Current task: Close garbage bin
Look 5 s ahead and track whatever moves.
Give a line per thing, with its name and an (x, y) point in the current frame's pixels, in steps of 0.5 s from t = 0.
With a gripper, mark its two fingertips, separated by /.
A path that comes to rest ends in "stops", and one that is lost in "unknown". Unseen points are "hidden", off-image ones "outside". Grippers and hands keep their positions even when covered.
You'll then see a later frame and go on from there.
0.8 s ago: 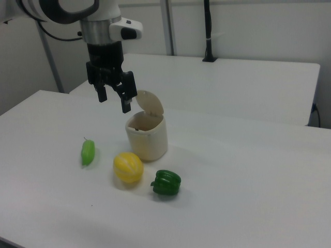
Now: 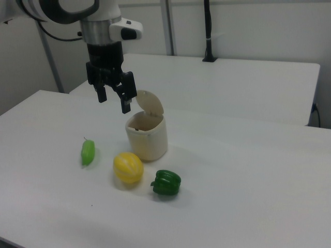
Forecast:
gripper: (127, 111)/(105, 102) (127, 112)/(105, 102) (127, 112)/(105, 102) (126, 114)/(105, 104) (122, 112)/(106, 103) (125, 92)/(124, 92) (132, 82)/(132, 82) (139, 78)/(139, 78) (145, 80)/(145, 80) (146, 83)/(145, 83) (150, 87)/(150, 86)

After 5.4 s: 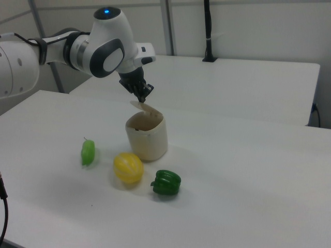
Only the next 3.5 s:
beige bin lid: (146, 108) (146, 113) (145, 118) (145, 120) stops
gripper: (144, 102)/(144, 102) (138, 113)/(138, 112) (139, 123)/(139, 123) (139, 125)/(139, 125) (138, 117)/(138, 117) (113, 111)/(109, 110) (119, 115)/(98, 107) (123, 115)/(101, 108)

